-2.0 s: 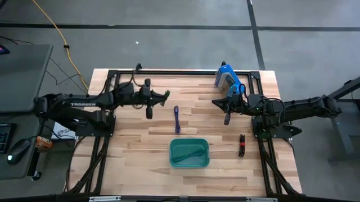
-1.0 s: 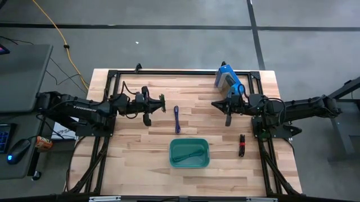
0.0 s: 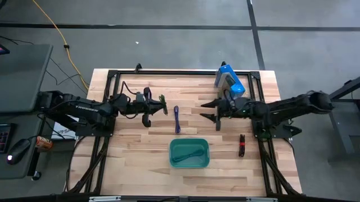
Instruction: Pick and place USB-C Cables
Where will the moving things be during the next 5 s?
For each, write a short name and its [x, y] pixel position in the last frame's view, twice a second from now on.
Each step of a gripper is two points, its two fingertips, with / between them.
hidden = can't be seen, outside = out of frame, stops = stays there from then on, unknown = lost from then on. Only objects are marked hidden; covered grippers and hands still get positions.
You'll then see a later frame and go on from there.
dark green bundled cable: [164, 104] [175, 109] [183, 115] [183, 117] [183, 116] [182, 117] [182, 117] [184, 116] [194, 114] [211, 109] [211, 109]
robot's left gripper: [166, 105]/[166, 105] [177, 108]/[177, 108] [184, 115]/[184, 115] [184, 115]/[184, 115] [184, 115]/[184, 115] [184, 115]/[184, 115] [184, 115]/[184, 116] [183, 114]/[183, 118] [169, 108]/[169, 116] [152, 101]/[152, 109] [152, 102]/[152, 110]
robot's right gripper: [200, 114]/[200, 106] [188, 116]/[189, 110] [179, 121]/[179, 114] [178, 125]/[178, 118] [178, 125]/[177, 118] [178, 123]/[177, 119] [178, 122]/[178, 122] [178, 123]/[178, 122] [191, 118]/[191, 117] [205, 113]/[205, 112] [205, 113]/[205, 112]

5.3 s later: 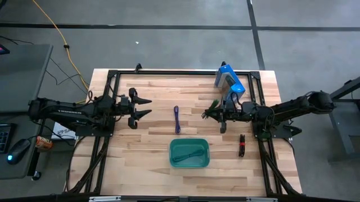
dark green bundled cable: [210, 109] [210, 112] [209, 129] [194, 145] [188, 153] stops
robot's right gripper: [205, 113]/[205, 112] [204, 116]/[204, 115] [204, 134]/[203, 133] [193, 154]/[193, 153] [194, 156]/[194, 155] [194, 157]/[194, 155] [194, 158]/[194, 155] [193, 159]/[193, 152] [196, 153]/[196, 145] [210, 143]/[212, 135] [198, 130]/[199, 120]

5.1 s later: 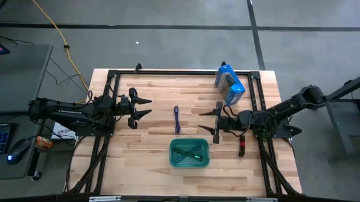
robot's left gripper: [152, 102]/[152, 110] [152, 102]/[152, 110] [152, 102]/[152, 110] [152, 102]/[152, 109] [165, 109]/[165, 116] [177, 111]/[174, 117] [178, 110]/[173, 114] [180, 113]/[174, 116] [178, 118]/[172, 119] [175, 119]/[174, 119] [176, 117]/[176, 117]
robot's right gripper: [197, 125]/[198, 116] [195, 112]/[197, 104] [194, 113]/[196, 105] [194, 113]/[196, 105] [194, 113]/[196, 105] [195, 115]/[197, 107] stops

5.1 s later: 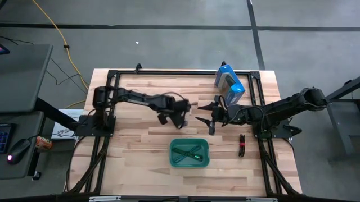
purple bundled cable: [182, 117] [182, 107] [182, 98] [180, 95] [175, 103] [170, 111] [179, 119] [179, 119] [179, 119] [181, 118] [191, 115]
robot's left gripper: [179, 114]/[179, 114] [181, 91]/[181, 91] [184, 86]/[184, 86] [175, 101]/[175, 101] [169, 107]/[169, 107] [172, 113]/[172, 113] [182, 121]/[182, 121] [182, 121]/[182, 121] [182, 121]/[182, 121] [178, 116]/[178, 123] [157, 105]/[157, 113]
robot's right gripper: [195, 117]/[197, 109] [196, 118]/[197, 109] [196, 118]/[197, 109] [196, 117]/[197, 109] [196, 118]/[197, 109] [190, 122]/[191, 114] [178, 125]/[179, 117] [177, 127]/[178, 120] [178, 124]/[178, 123] [179, 124]/[179, 123] [191, 118]/[191, 118]

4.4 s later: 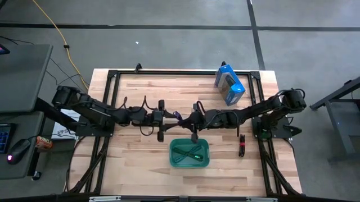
purple bundled cable: [179, 118] [188, 116] [204, 111] [200, 116] [187, 134] [186, 144] [188, 148] stops
robot's left gripper: [180, 118]/[180, 123] [161, 107]/[162, 115] [154, 104]/[155, 112] stops
robot's right gripper: [178, 124]/[178, 124] [187, 120]/[187, 120] [198, 116]/[198, 116] [198, 118]/[198, 118] [190, 143]/[190, 143] [194, 156]/[194, 156] [194, 153]/[194, 153] [194, 152]/[195, 151] [194, 152]/[195, 151] [194, 153]/[194, 151] [192, 154]/[195, 148]

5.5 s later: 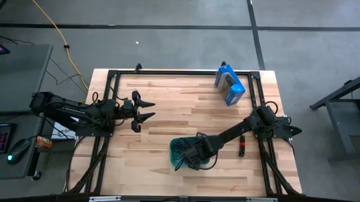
robot's right gripper: [192, 156]/[194, 148] [202, 153]/[204, 144] [190, 152]/[190, 143] [194, 132]/[195, 123] [198, 122]/[199, 112] [198, 121]/[199, 112] [198, 121]/[199, 112] [198, 122]/[199, 113] [197, 119]/[199, 111] [197, 119]/[199, 111] [215, 123]/[221, 118]

